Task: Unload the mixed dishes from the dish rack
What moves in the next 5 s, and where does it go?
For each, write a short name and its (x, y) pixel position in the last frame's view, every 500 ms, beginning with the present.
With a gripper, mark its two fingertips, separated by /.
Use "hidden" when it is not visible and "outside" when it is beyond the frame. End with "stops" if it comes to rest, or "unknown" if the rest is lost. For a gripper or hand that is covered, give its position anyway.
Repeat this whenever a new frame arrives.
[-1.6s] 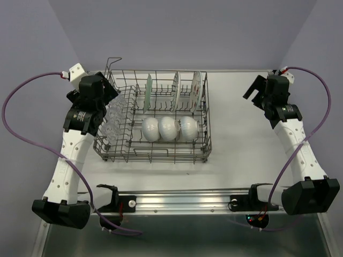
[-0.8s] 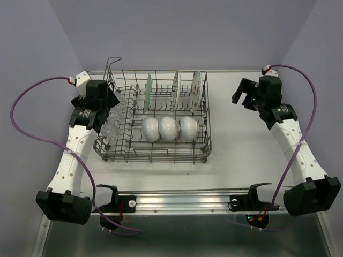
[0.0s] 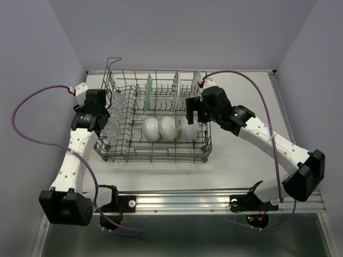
white bowl: (189, 128) (190, 128) (190, 128) (191, 127) (192, 125) (193, 122) (194, 119) (195, 111) (186, 103) (173, 99) (175, 96)
robot's left gripper: (91, 120)/(100, 115) (92, 119)/(100, 115) (93, 119)/(100, 115) (94, 119)/(101, 115) (95, 119)/(102, 115) (96, 118)/(103, 115) (95, 122)/(106, 115) (95, 122)/(112, 112) (111, 91)/(129, 85) (158, 99)/(171, 101) (166, 96)/(166, 96)
robot's right gripper: (187, 115)/(206, 111) (182, 121)/(200, 117) (182, 124)/(200, 122) (184, 123)/(199, 123) (184, 121)/(199, 120) (185, 119)/(200, 117) (185, 116)/(201, 113) (185, 108)/(201, 105) (177, 97)/(191, 95) (174, 98)/(182, 97) (179, 91)/(187, 92)

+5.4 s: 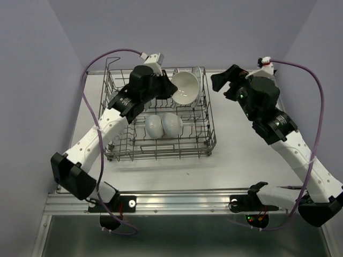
white bowl: (185, 88) (214, 115) (244, 142) (242, 155) (243, 151) stops
robot's left gripper: (176, 87)/(177, 87) (233, 103)/(233, 103) (239, 136)/(240, 137) (235, 148)/(235, 148) (232, 140)/(242, 153) (223, 107)/(239, 121) (151, 97)/(173, 99) (89, 105)/(109, 96) (97, 117)/(107, 114) (98, 116)/(102, 115) (97, 116)/(101, 115)
robot's right gripper: (215, 74)/(232, 81) (255, 64)/(274, 78) (237, 66)/(257, 77) (235, 67)/(255, 77) (235, 67)/(256, 77) (248, 59)/(268, 72) (229, 66)/(250, 75) (181, 102)/(200, 99) (171, 119)/(189, 114) (166, 126)/(183, 121) (162, 123)/(179, 117)

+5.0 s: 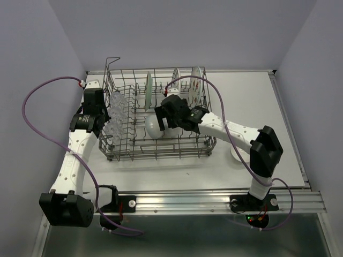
white bowl: (172, 124) (172, 124) (172, 124) (172, 124) (174, 121) (177, 112) (178, 103) (170, 101) stops
robot's left gripper: (97, 116)/(101, 115) (97, 116)/(101, 115) (97, 116)/(101, 115) (97, 116)/(101, 115) (97, 116)/(101, 115) (95, 116)/(102, 115) (84, 93)/(105, 85) (136, 93)/(152, 94) (149, 95)/(161, 96) (159, 97)/(159, 97) (161, 98)/(161, 98)
robot's right gripper: (162, 123)/(179, 117) (161, 124)/(179, 119) (166, 123)/(181, 119) (166, 122)/(181, 119) (167, 119)/(182, 115) (168, 104)/(184, 102) (172, 100)/(186, 99) (172, 95)/(180, 96) (172, 97)/(178, 98) (173, 95)/(178, 96) (204, 77)/(219, 84)

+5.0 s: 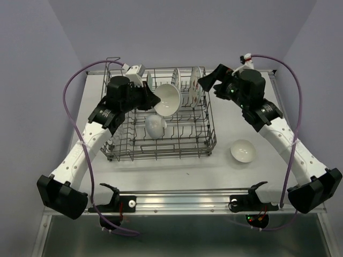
white bowl: (168, 100) (211, 102) (239, 129) (247, 139) (247, 144) (245, 147) (244, 148) (244, 148) (244, 148) hidden hidden
robot's left gripper: (159, 99)/(160, 99) (203, 97)/(203, 97) (238, 124)/(238, 124) (241, 134)/(241, 134) (239, 138)/(240, 139) (235, 137)/(244, 145) (231, 114)/(246, 126) (139, 87)/(160, 86) (85, 113)/(103, 105) (98, 111)/(103, 109) (100, 110)/(103, 110)
robot's right gripper: (200, 79)/(214, 85) (267, 72)/(281, 87) (281, 75)/(295, 92) (280, 75)/(294, 92) (278, 76)/(292, 93) (278, 77)/(292, 93) (268, 78)/(283, 92) (237, 80)/(252, 87) (176, 108)/(193, 105) (154, 121)/(172, 115) (145, 123)/(162, 117)

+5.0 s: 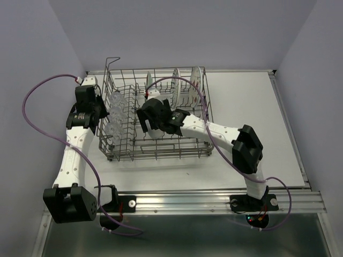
white bowl: (155, 126) hidden hidden hidden hidden (171, 116) (174, 108) (172, 102) (169, 100) (172, 94) (201, 104)
robot's left gripper: (100, 110)/(103, 110) (100, 110)/(102, 110) (100, 110)/(102, 110) (100, 110)/(102, 110) (100, 110)/(102, 110) (94, 112)/(106, 109) (98, 84)/(118, 80) (142, 100)/(157, 99) (160, 98)/(164, 98) (162, 95)/(162, 95) (199, 91)/(200, 92)
robot's right gripper: (145, 123)/(162, 117) (144, 125)/(162, 119) (146, 123)/(160, 120) (146, 123)/(161, 121) (146, 119)/(161, 116) (161, 110)/(176, 110) (170, 103)/(181, 105) (174, 95)/(179, 100) (176, 92)/(178, 97) (186, 84)/(190, 91) (258, 68)/(268, 83)

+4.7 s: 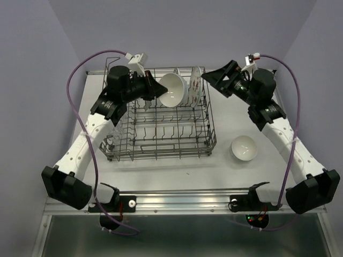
white bowl: (174, 90) (219, 113) (246, 130) (248, 138) (247, 143) (246, 146) stops
robot's left gripper: (166, 89)/(167, 89) (222, 101)/(223, 101) (241, 130)/(242, 131) (241, 134)/(242, 135) (240, 135)/(241, 136) (237, 135)/(243, 141) (237, 127)/(250, 139) (212, 93)/(231, 102) (114, 88)/(135, 85) (92, 92)/(104, 90) (102, 97)/(105, 97)
robot's right gripper: (204, 73)/(213, 81) (267, 73)/(278, 88) (278, 74)/(291, 90) (278, 75)/(291, 91) (277, 76)/(289, 92) (276, 77)/(289, 92) (270, 77)/(284, 92) (258, 79)/(273, 89) (240, 80)/(254, 86) (210, 78)/(227, 81) (197, 79)/(215, 81)

